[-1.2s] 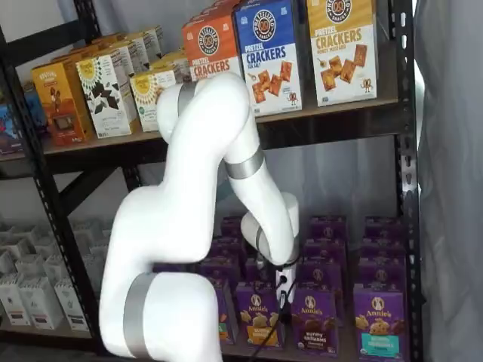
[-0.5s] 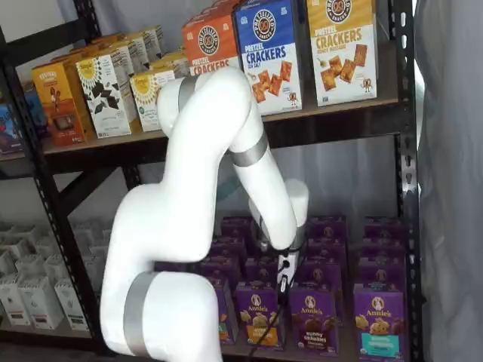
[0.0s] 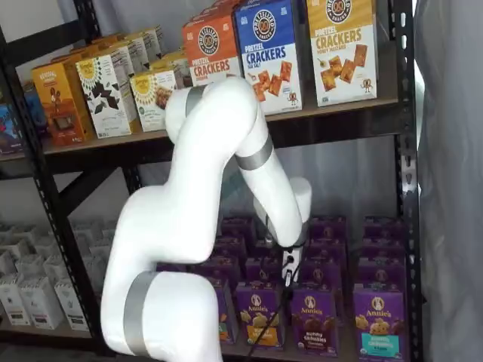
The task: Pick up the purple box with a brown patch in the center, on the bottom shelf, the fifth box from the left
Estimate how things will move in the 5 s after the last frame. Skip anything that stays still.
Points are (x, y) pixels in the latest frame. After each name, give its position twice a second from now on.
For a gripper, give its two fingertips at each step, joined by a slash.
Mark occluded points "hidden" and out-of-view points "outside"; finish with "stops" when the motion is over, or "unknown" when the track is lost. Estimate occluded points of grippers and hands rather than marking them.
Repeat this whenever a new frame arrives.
purple box with brown patch: (314, 320) (314, 320) (314, 320) (314, 320) (314, 320) (314, 320) (314, 320) (314, 320) (313, 324) (312, 327) (311, 330)
gripper: (288, 296)/(292, 270) (297, 299)/(300, 274) (300, 301)/(303, 276) (302, 304)/(305, 279) (304, 308)/(307, 283) (303, 307)/(306, 288) (303, 306)/(305, 290) (303, 304)/(304, 292) (303, 304)/(305, 294) (301, 308)/(302, 298) (297, 317)/(298, 307)

